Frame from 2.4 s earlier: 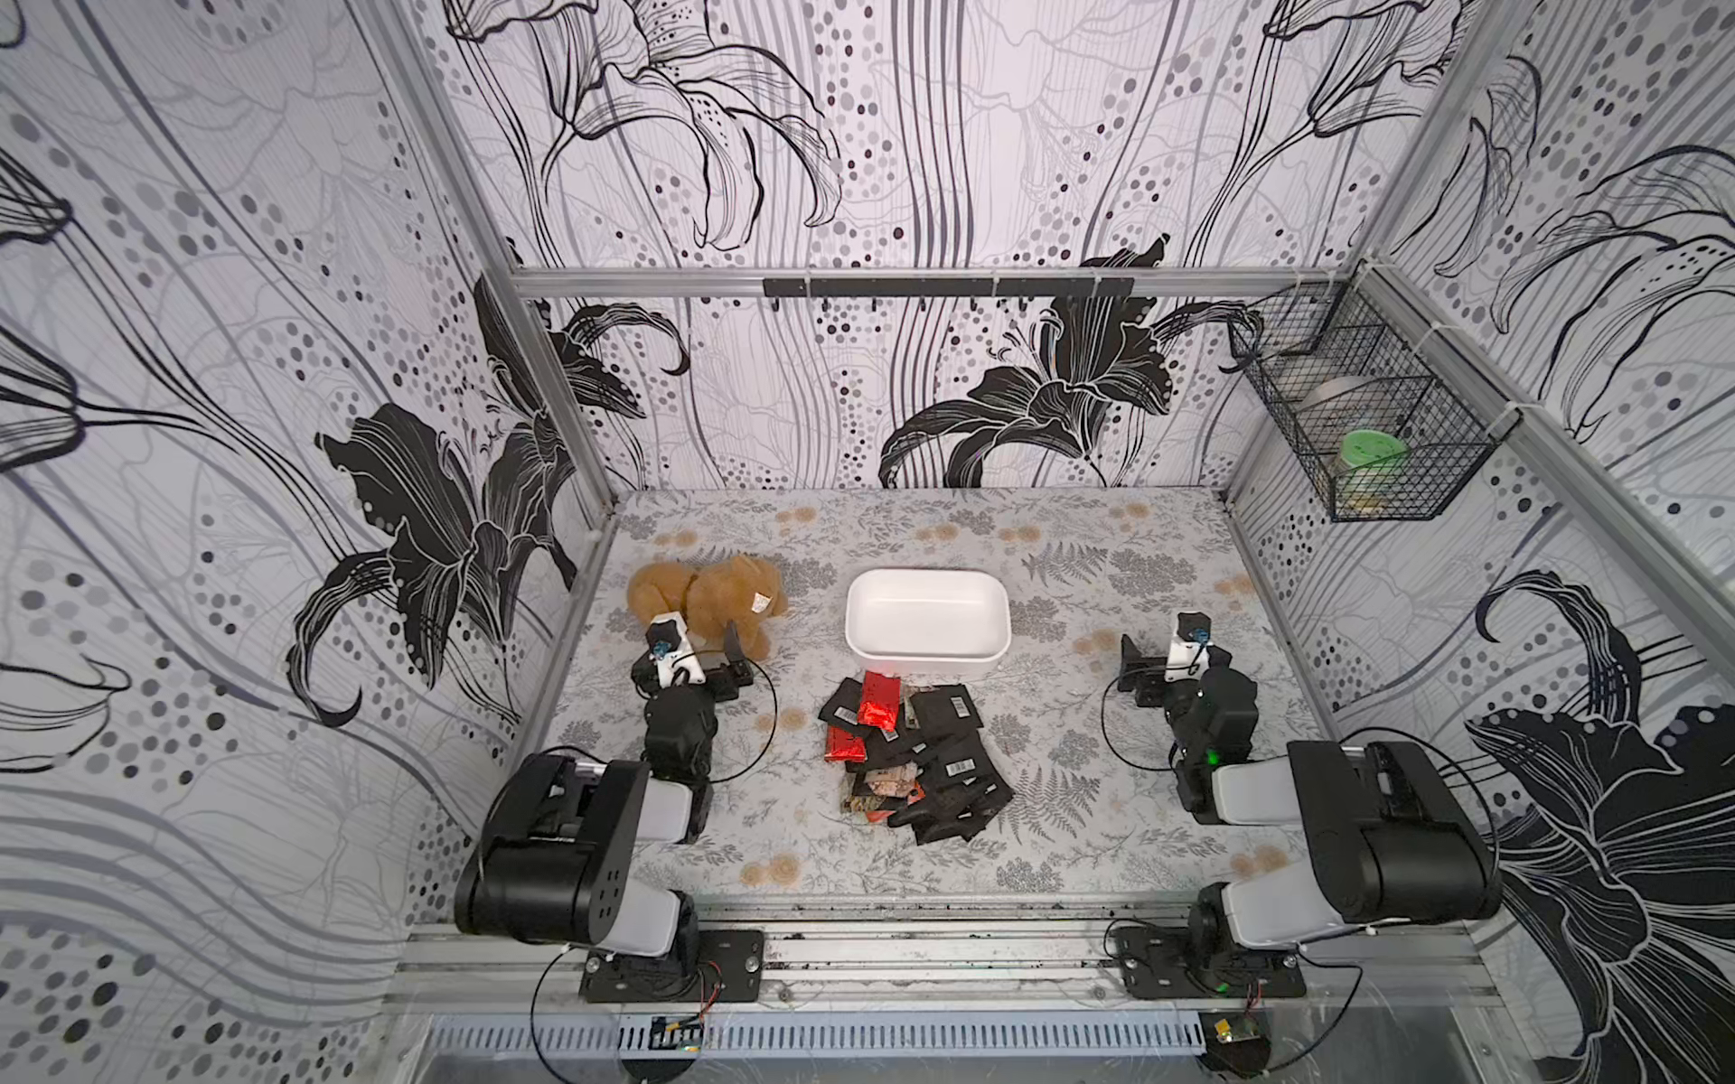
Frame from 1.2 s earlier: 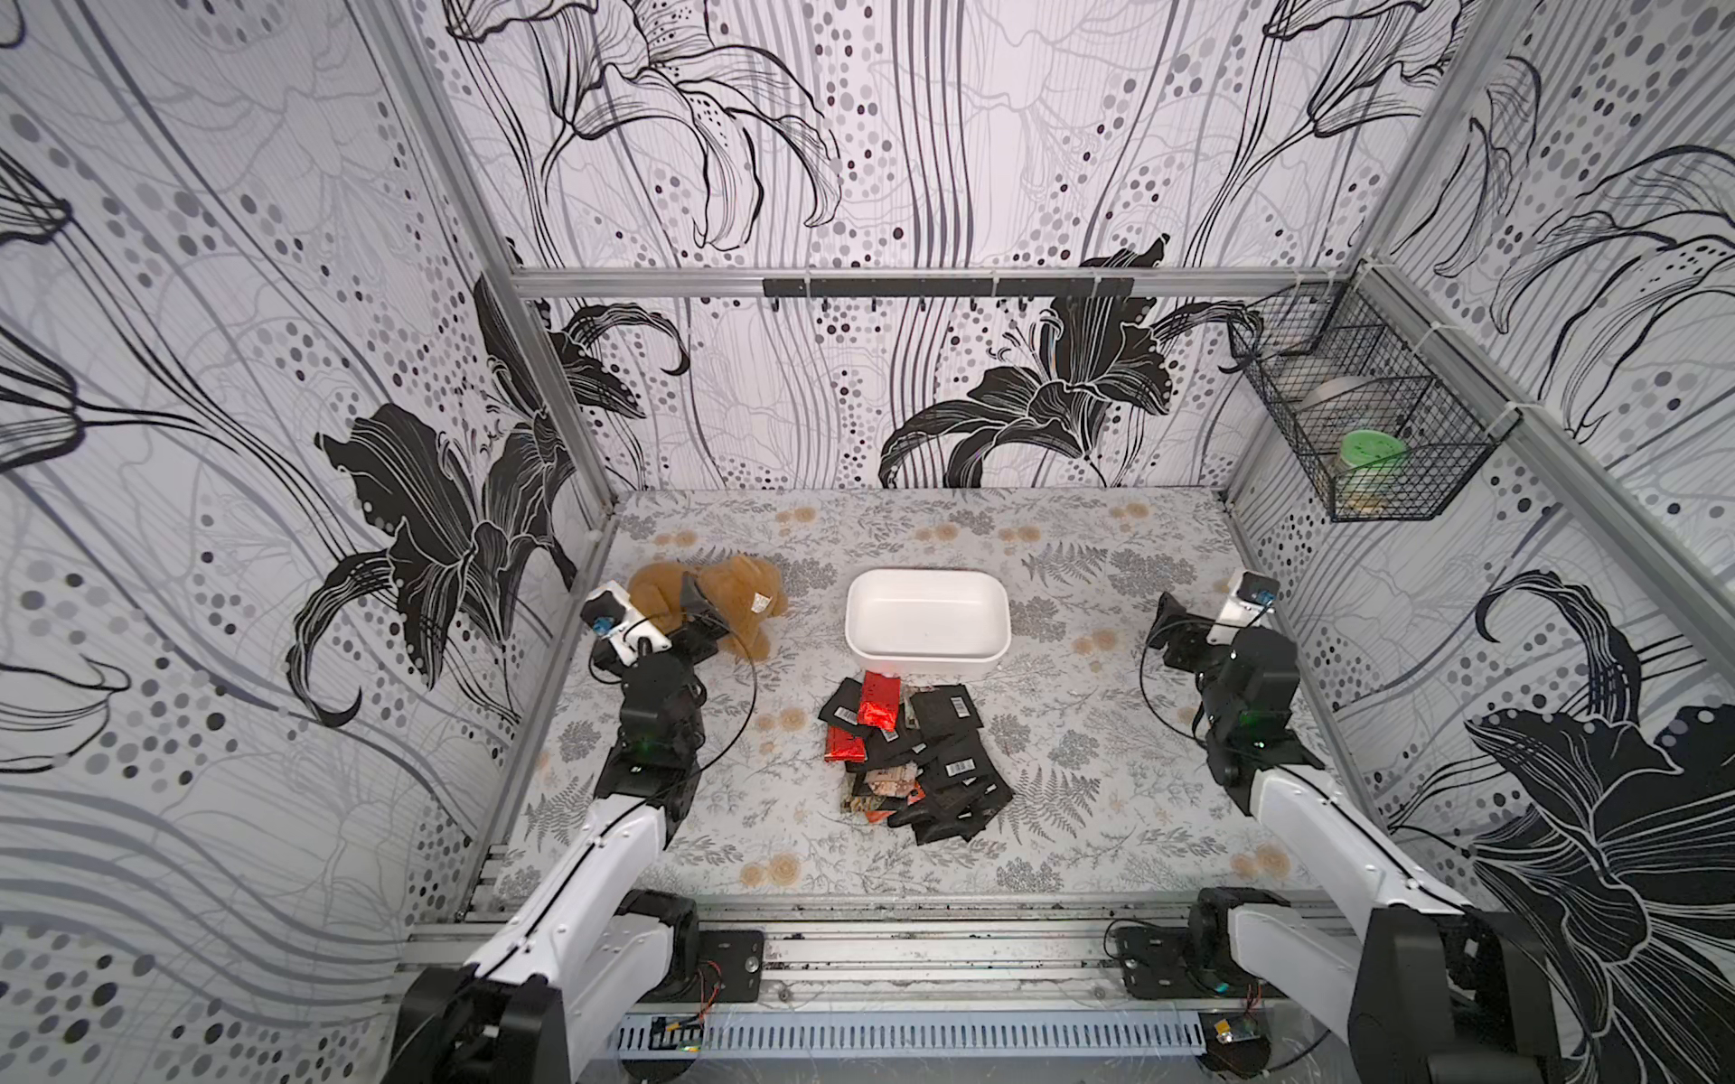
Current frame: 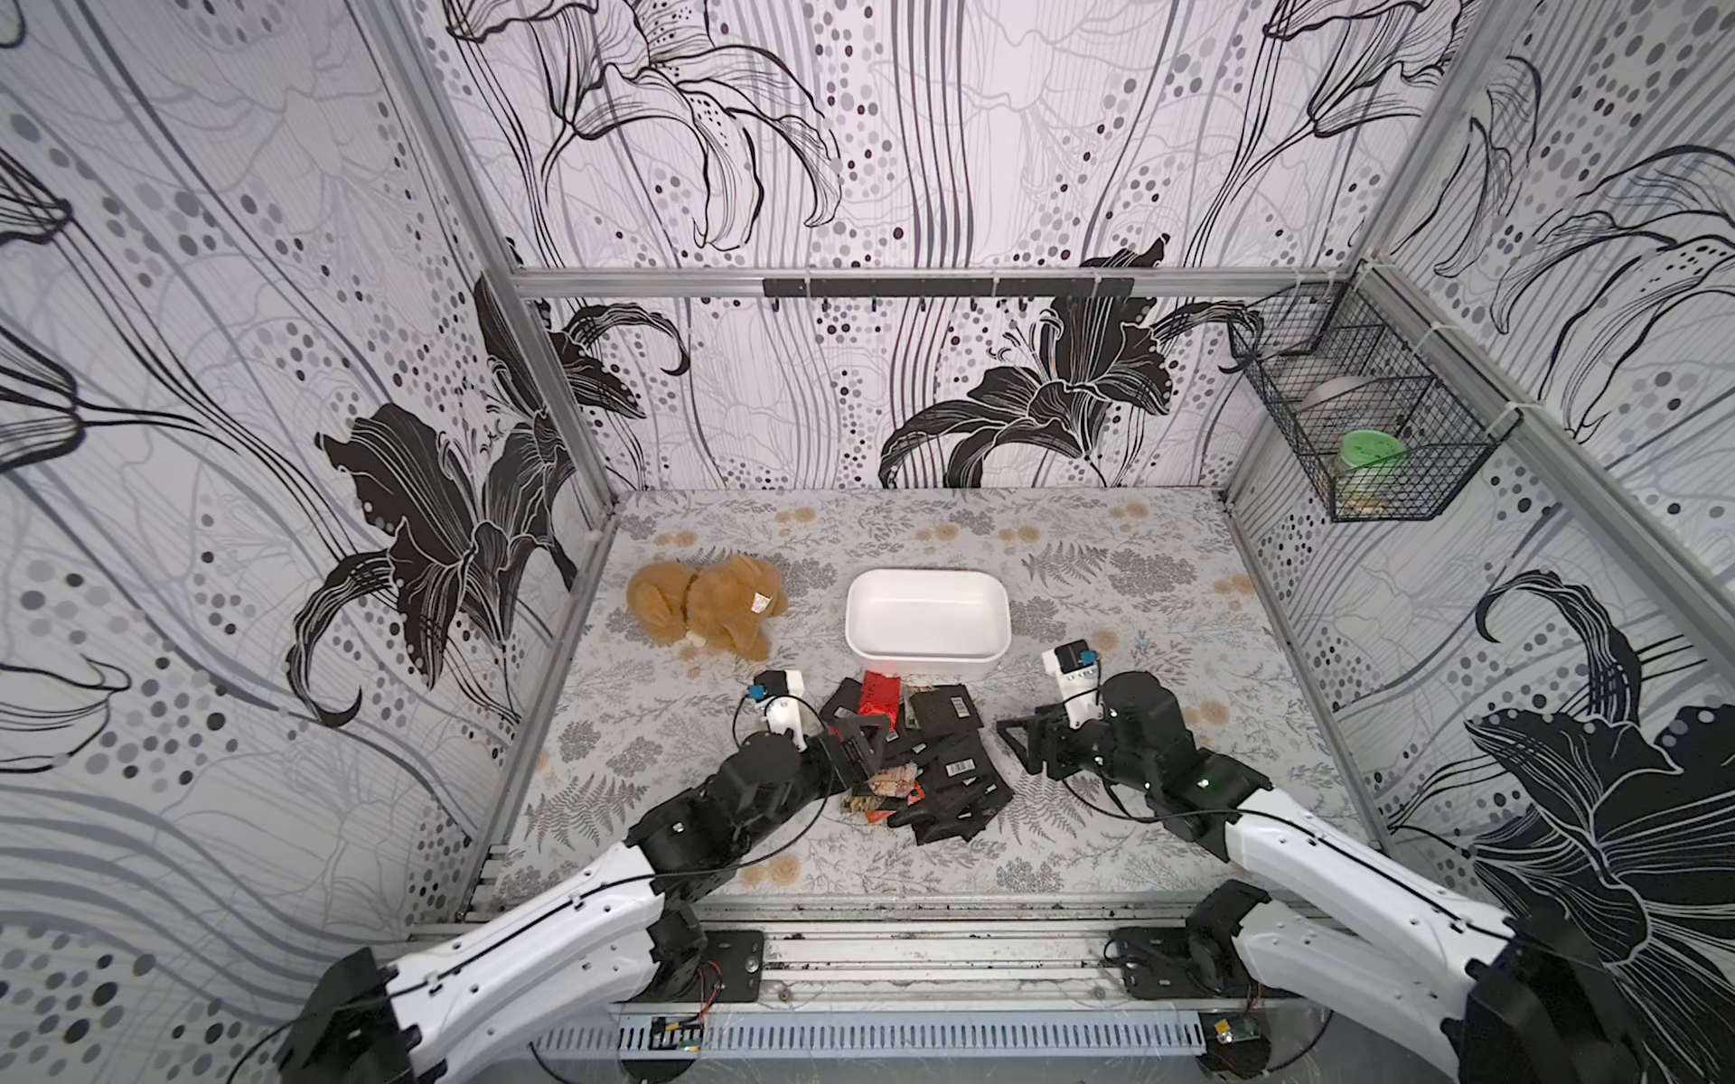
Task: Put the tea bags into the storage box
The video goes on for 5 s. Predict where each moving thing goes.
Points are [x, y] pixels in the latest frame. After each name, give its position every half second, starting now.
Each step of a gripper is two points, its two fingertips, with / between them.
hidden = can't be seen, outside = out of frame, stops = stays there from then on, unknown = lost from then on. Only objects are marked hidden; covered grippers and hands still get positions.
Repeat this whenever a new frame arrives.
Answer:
red tea bag: [881, 699] [881, 699] [881, 699] [881, 699] [881, 699] [881, 699] [879, 699] [876, 704] [852, 705] [870, 649] [940, 622]
left gripper: [846, 718]/[881, 756] [862, 718]/[889, 750] [850, 687]/[868, 717] [863, 683]/[876, 710] [872, 685]/[883, 710] [875, 688]/[884, 710] [876, 695]/[881, 705] [871, 701]/[876, 707] [844, 704]/[850, 710] [863, 644]/[869, 649] [936, 609]/[944, 614]
right gripper: [998, 726]/[1030, 770] [971, 723]/[996, 763] [913, 692]/[928, 728] [896, 700]/[912, 731] [892, 700]/[906, 729] [892, 699]/[905, 729] [892, 702]/[905, 729] [892, 702]/[905, 729] [943, 683]/[959, 720] [1004, 672]/[1014, 723] [1018, 663]/[1033, 712]

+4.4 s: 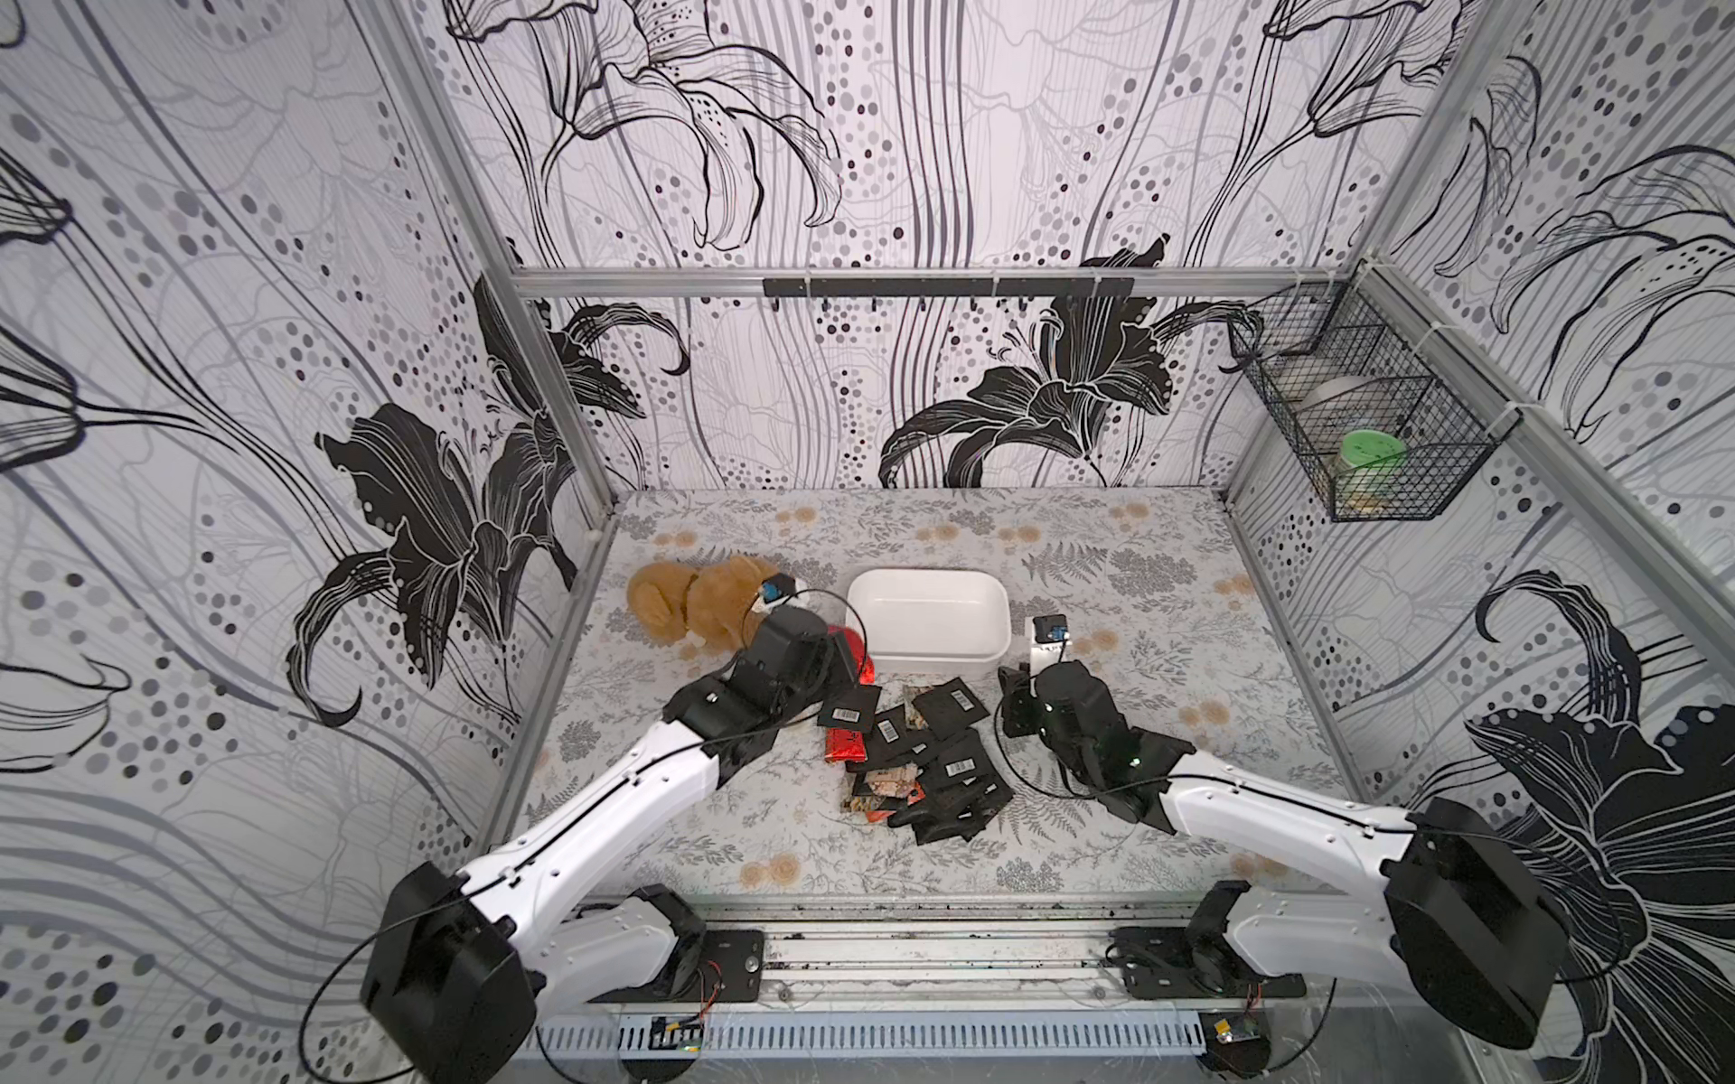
red tea bag: [851, 656] [921, 629] stops
left gripper: [843, 653]/[849, 659] [917, 618]/[924, 624] [935, 598]/[956, 608] [895, 633]/[923, 651] [883, 667]/[908, 690] [900, 682]/[920, 707] [916, 696]/[933, 724] [922, 696]/[937, 722] [928, 696]/[942, 721] [941, 705]/[946, 715] [941, 705]/[946, 710]
right gripper: [1000, 675]/[1009, 726] [1014, 665]/[1028, 715] [1011, 664]/[1031, 712] [983, 680]/[1005, 724] [965, 688]/[984, 728] [961, 687]/[976, 722] stops

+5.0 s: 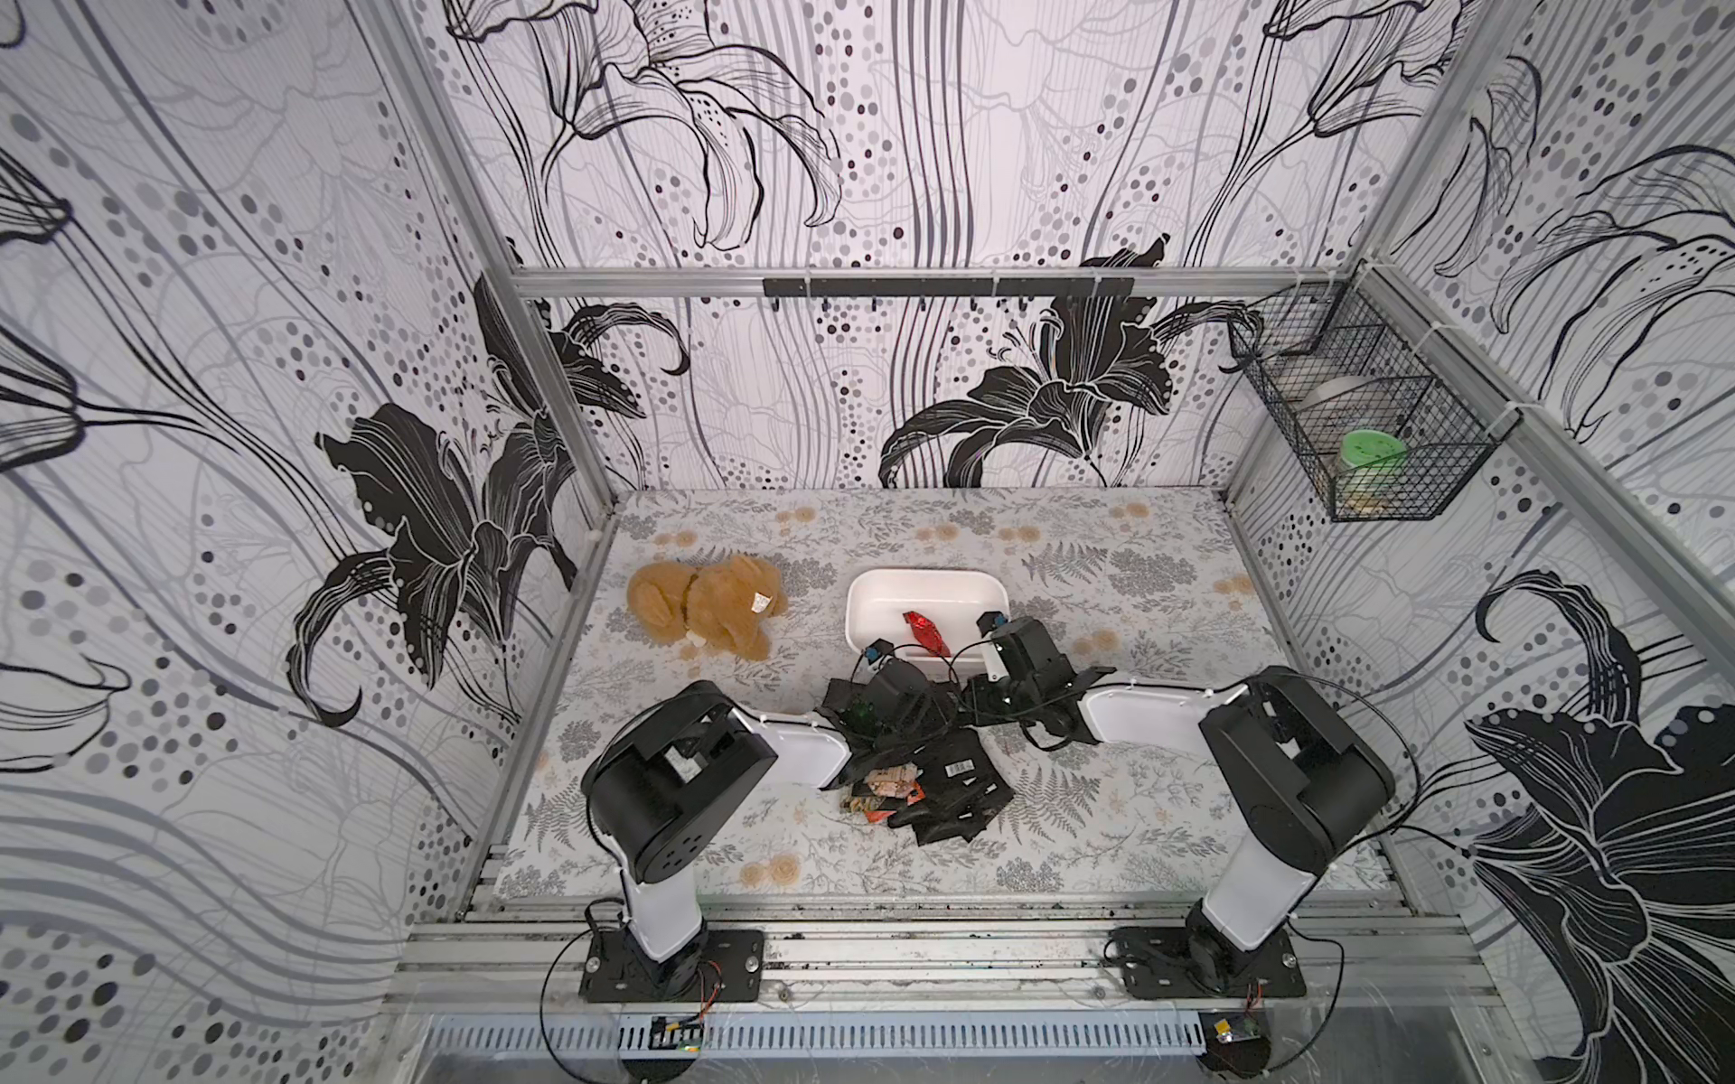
black tea bag with orange print: [943, 705] [922, 699] hidden [962, 607] [960, 615] stops
left gripper: [941, 705]/[946, 710] [911, 702]/[916, 707] [938, 639]/[943, 644] [952, 604]/[971, 613] [931, 598]/[959, 614] [889, 623]/[918, 647] [859, 698]/[878, 730] [886, 691]/[902, 722] [906, 686]/[920, 715] stops
right gripper: [957, 688]/[968, 718] [987, 667]/[998, 710] [991, 662]/[1002, 708] [999, 658]/[1008, 705] [995, 664]/[1010, 712] [975, 680]/[998, 724] [939, 699]/[958, 736] [946, 696]/[964, 729] stops

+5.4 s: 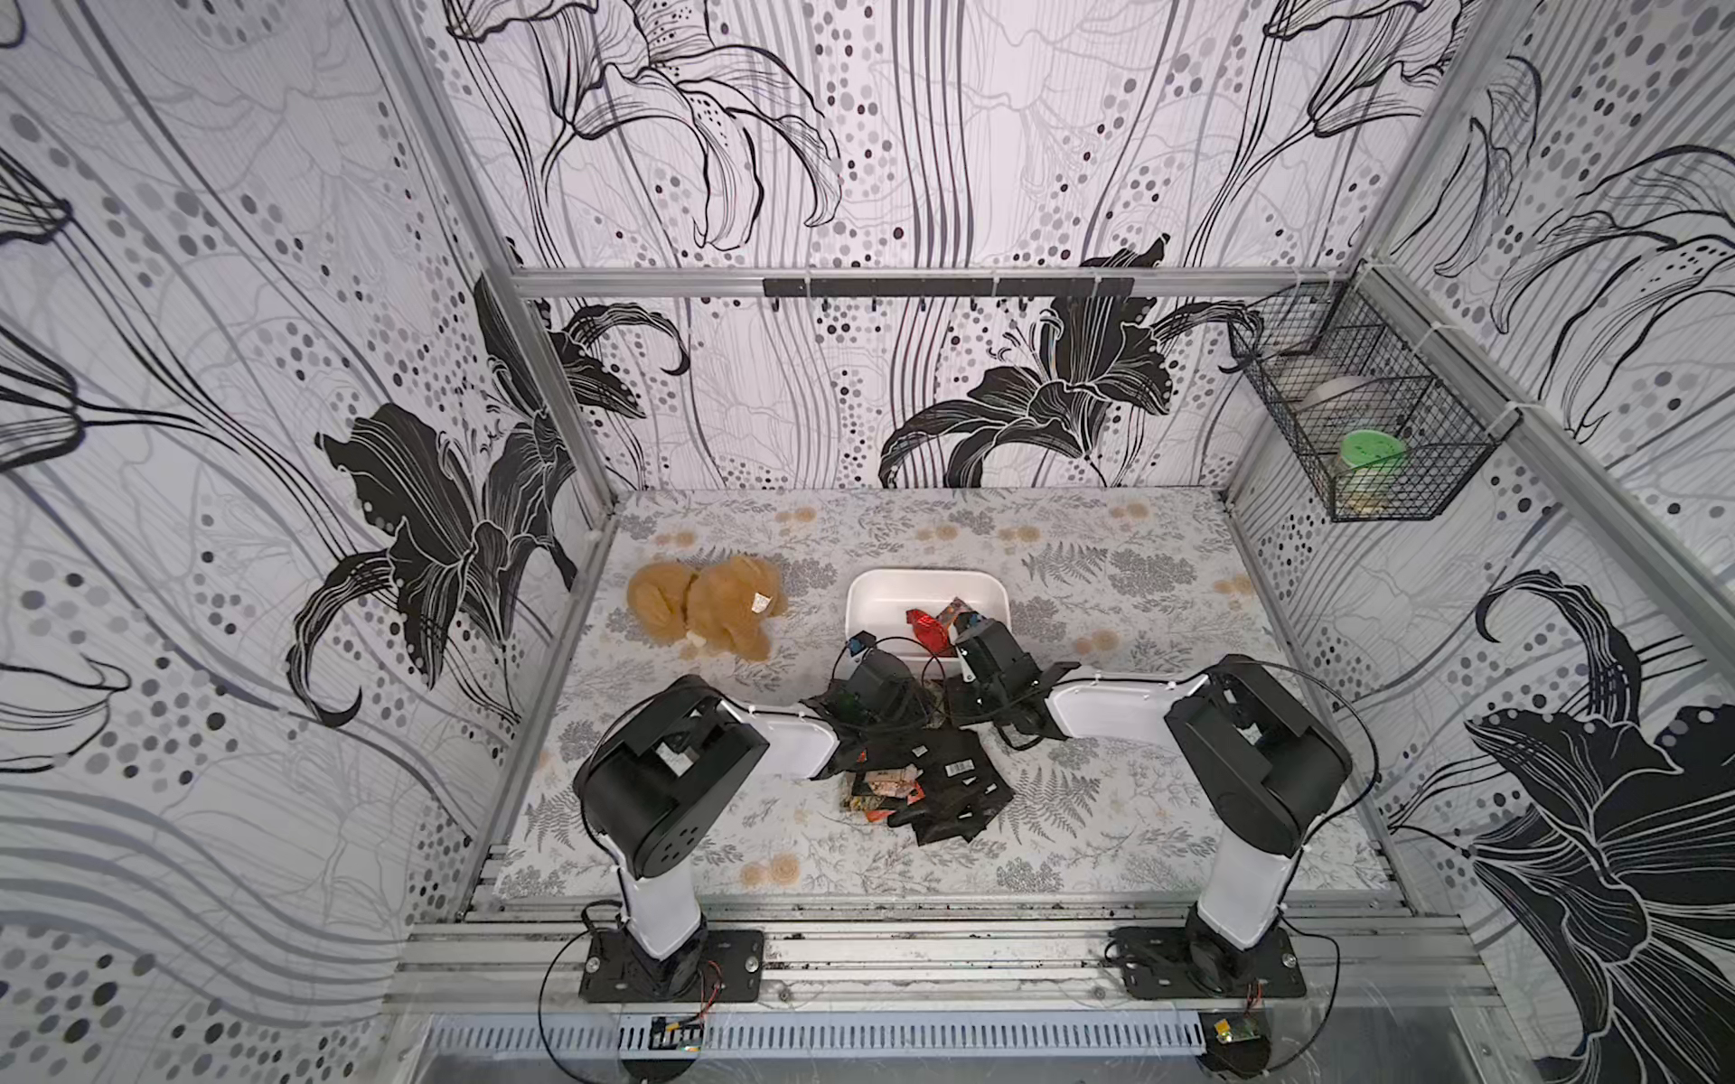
black tea bag with yellow print: [927, 702] [927, 702] [929, 650] [942, 601] [972, 607] [960, 629] stops
left gripper: [924, 699]/[930, 710] [925, 702]/[928, 707] [924, 650]/[929, 655] [937, 598]/[943, 603] [966, 588]/[980, 596] [928, 605]/[957, 620] [860, 665]/[886, 688] [820, 680]/[834, 709] stops
right gripper: [941, 691]/[954, 721] [954, 691]/[967, 725] [995, 676]/[1004, 718] [1027, 660]/[1034, 710] [1028, 655]/[1040, 710] [1017, 660]/[1034, 714] [967, 687]/[993, 730] [910, 698]/[928, 732] [869, 698]/[886, 728] [855, 692]/[872, 725] [844, 682]/[866, 724]

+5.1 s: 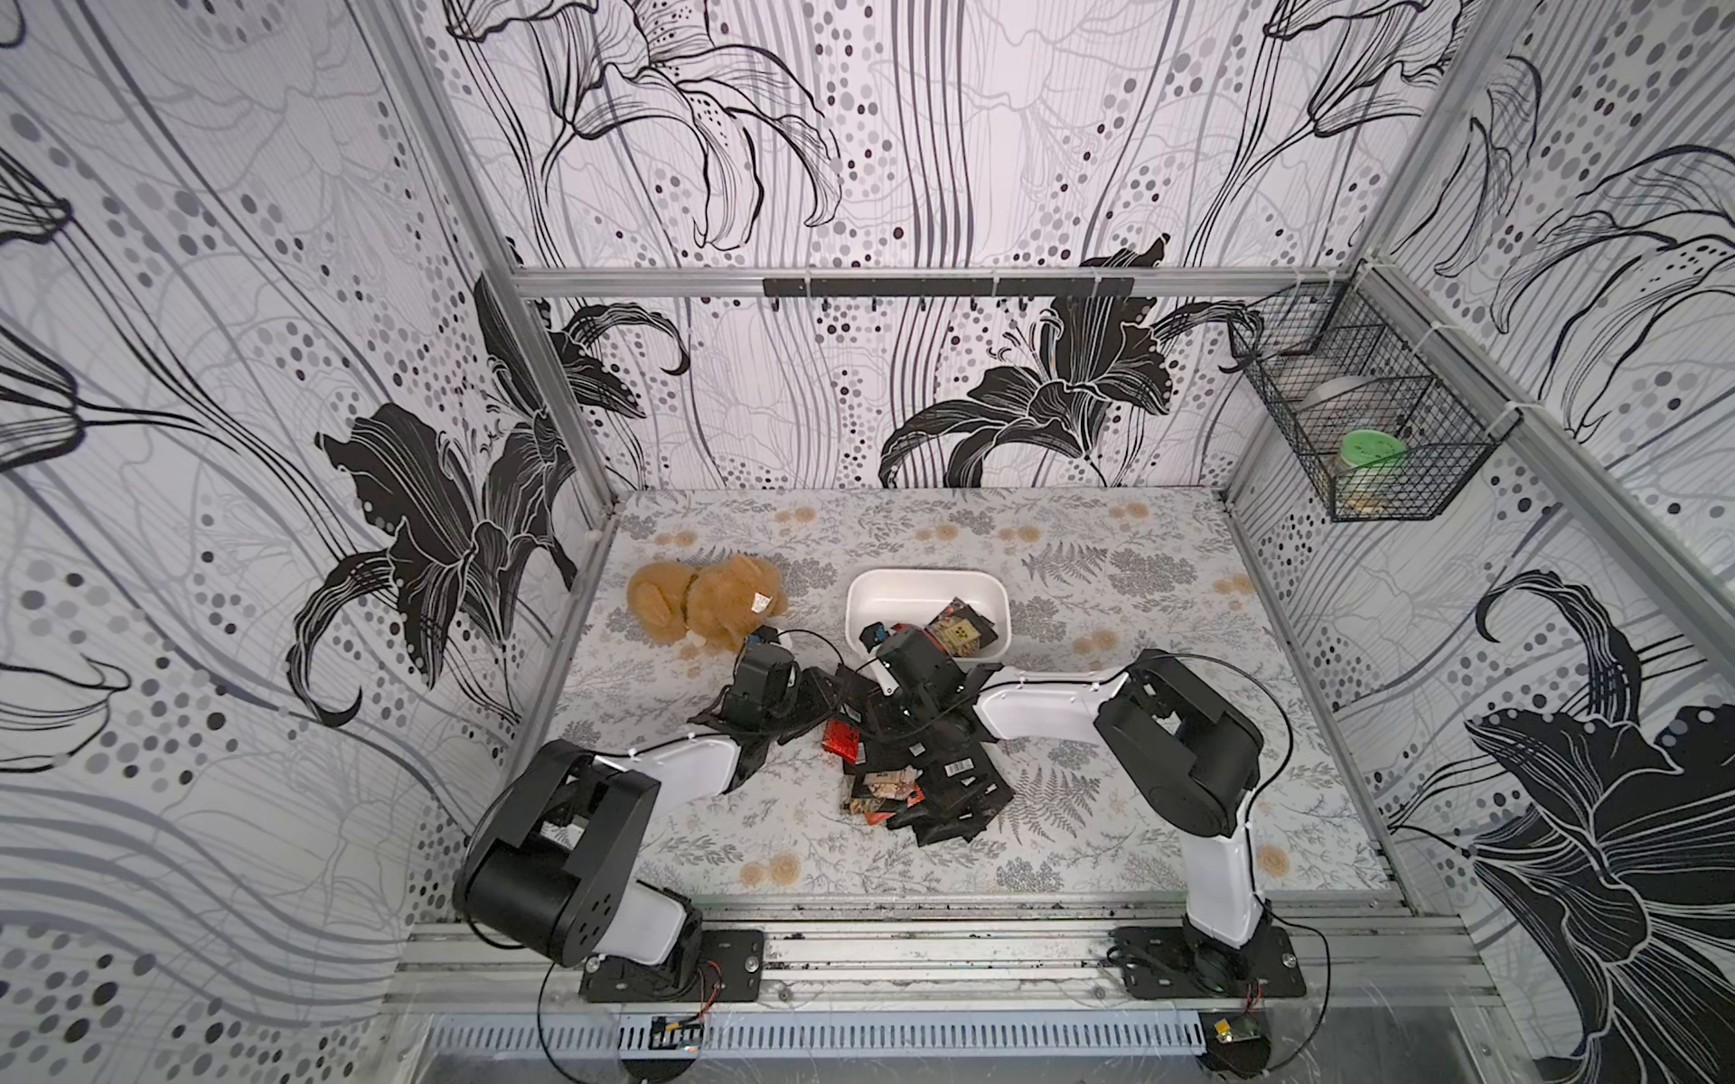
black tea bag with white label: [843, 696] [838, 699] [835, 710] [835, 727] [833, 687] [872, 622] [943, 600] [958, 606] [960, 617] [962, 629] [962, 631]
left gripper: [824, 686]/[832, 705] [830, 696]/[835, 705] [827, 707]/[830, 713] [820, 726]/[822, 732] [816, 687]/[820, 693] [854, 621]/[859, 627] [935, 594]/[943, 599] [908, 622]/[918, 635] [854, 664]/[867, 686] [800, 707]/[816, 738] [795, 723]/[809, 754]
right gripper: [843, 680]/[865, 724] [843, 680]/[865, 724] [849, 688]/[873, 732] [872, 710]/[890, 748] [937, 682]/[951, 730] [1022, 642]/[1033, 699] [1020, 645]/[1037, 701] [973, 666]/[992, 717] [915, 692]/[934, 736] [857, 718]/[876, 755] [846, 724]/[863, 759]

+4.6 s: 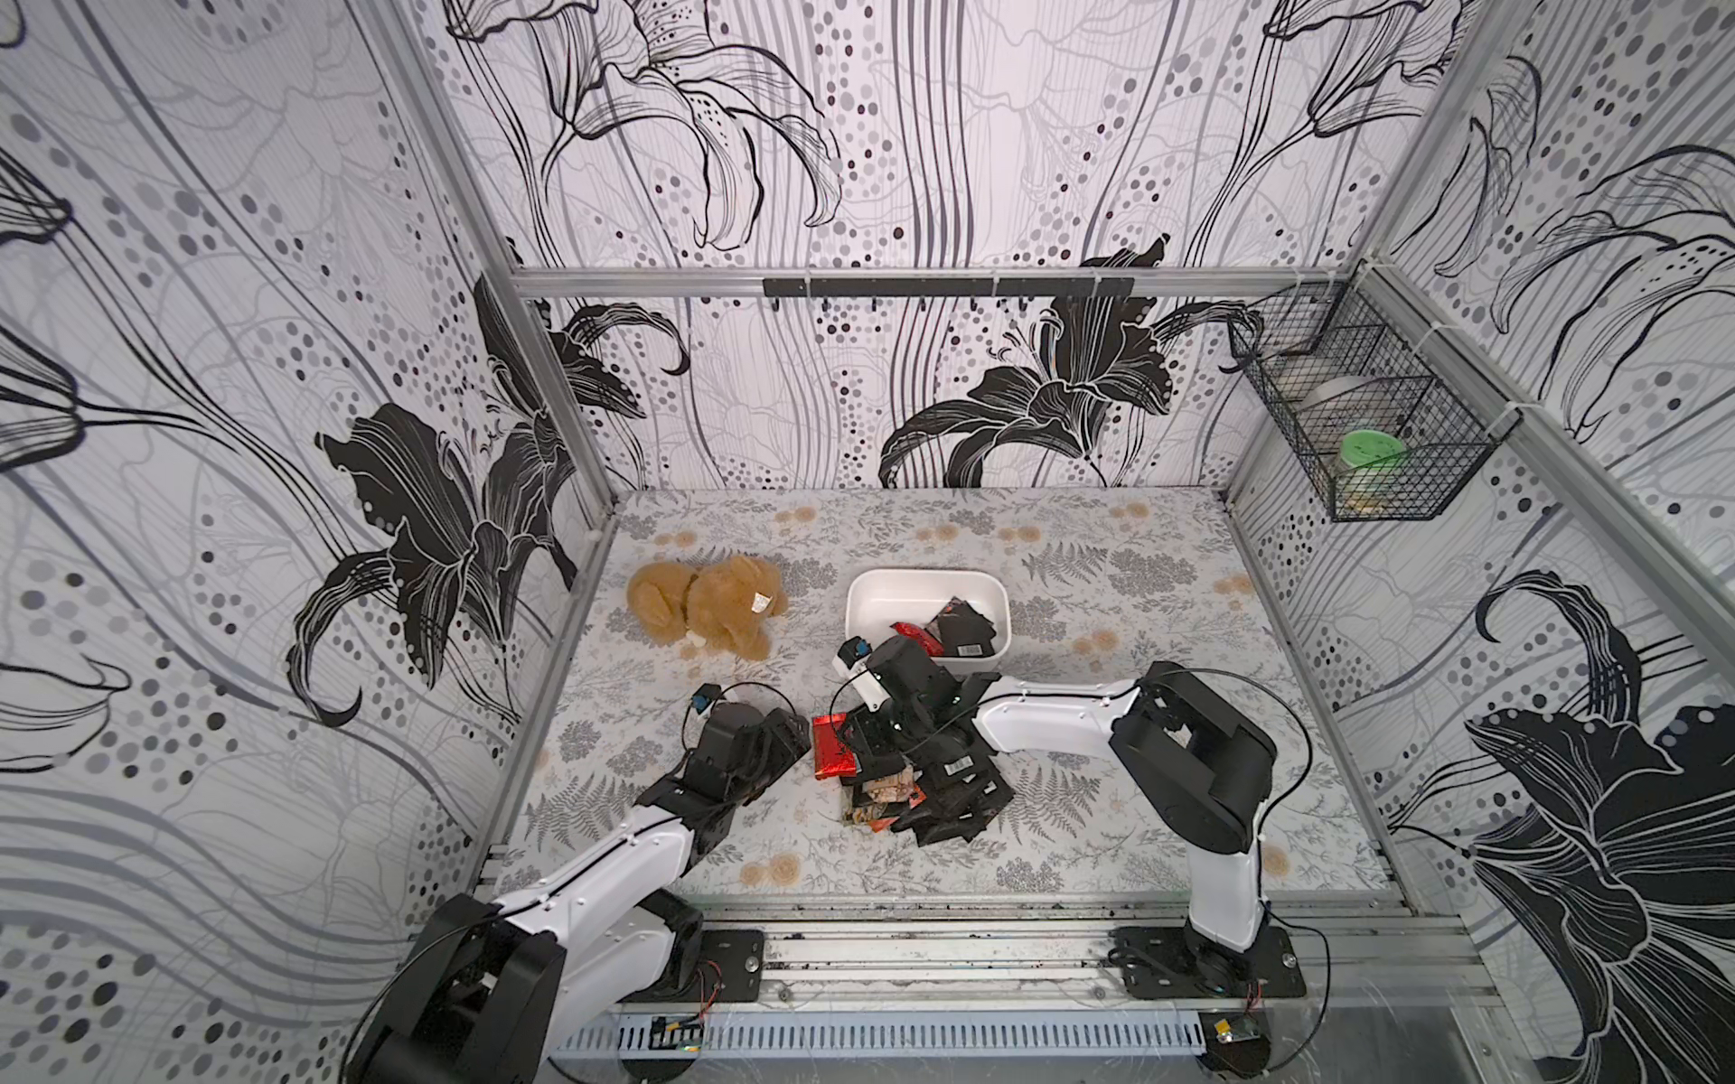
red tea bag: [832, 745] [832, 745] [832, 745] [832, 745] [826, 733] [823, 679] [838, 641] [933, 610] [985, 617] stops
left gripper: [789, 715]/[805, 748] [796, 725]/[810, 755] [805, 729]/[816, 756] [821, 743]/[827, 753] [819, 734]/[825, 741] [819, 683]/[824, 689] [833, 643]/[839, 649] [927, 604]/[935, 609] [953, 591]/[979, 597] [905, 638]/[930, 656] [870, 678]/[890, 708]
right gripper: [846, 724]/[865, 759] [846, 724]/[862, 759] [846, 724]/[862, 759] [846, 724]/[862, 759] [864, 728]/[882, 763] [936, 690]/[953, 734] [989, 656]/[1009, 707] [993, 651]/[1013, 703] [993, 655]/[1012, 704] [965, 669]/[990, 713] [942, 682]/[967, 720]

